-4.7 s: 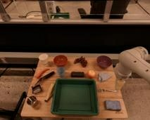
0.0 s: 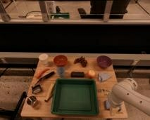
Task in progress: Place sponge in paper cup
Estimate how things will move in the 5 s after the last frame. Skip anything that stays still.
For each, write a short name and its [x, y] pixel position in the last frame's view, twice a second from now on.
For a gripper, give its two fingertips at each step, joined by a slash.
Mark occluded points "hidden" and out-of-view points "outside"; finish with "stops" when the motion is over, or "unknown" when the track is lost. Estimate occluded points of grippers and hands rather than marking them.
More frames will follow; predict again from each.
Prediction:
blue-gray sponge: [113, 105] [113, 105] [112, 105] [112, 105] [111, 105] [110, 105] [110, 105] [109, 105] [109, 105] stops
robot's right gripper: [112, 113]/[105, 95] [113, 112]/[107, 94] [115, 112]/[109, 94] [118, 112]/[112, 94] [115, 114]/[110, 97] [116, 113]/[112, 101] [115, 109]/[113, 105] [114, 107]/[113, 105] [113, 107]/[112, 105] [110, 107]/[108, 102] [107, 104]/[106, 102]

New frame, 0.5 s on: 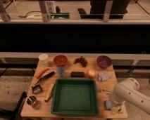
blue-gray sponge: [113, 105] [112, 105] [112, 105] [111, 105] [110, 105] [110, 105] [109, 105] [109, 105] [108, 105] [108, 105] [105, 104]
robot's right gripper: [113, 112]/[107, 94] [115, 112]/[109, 94] [118, 112]/[112, 94] [115, 114]/[110, 97] [116, 113]/[112, 101] [115, 109]/[113, 105] [114, 107]/[113, 105] [113, 107]/[112, 105] [110, 107]/[108, 102] [107, 104]/[106, 102] [107, 102]/[106, 101]

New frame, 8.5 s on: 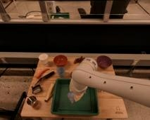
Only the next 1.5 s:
blue-gray sponge: [73, 96] [74, 95] [72, 85] [66, 82]
robot's right gripper: [74, 95]/[72, 91] [75, 92]/[74, 90] [73, 83]/[72, 82] [61, 77]/[61, 76]

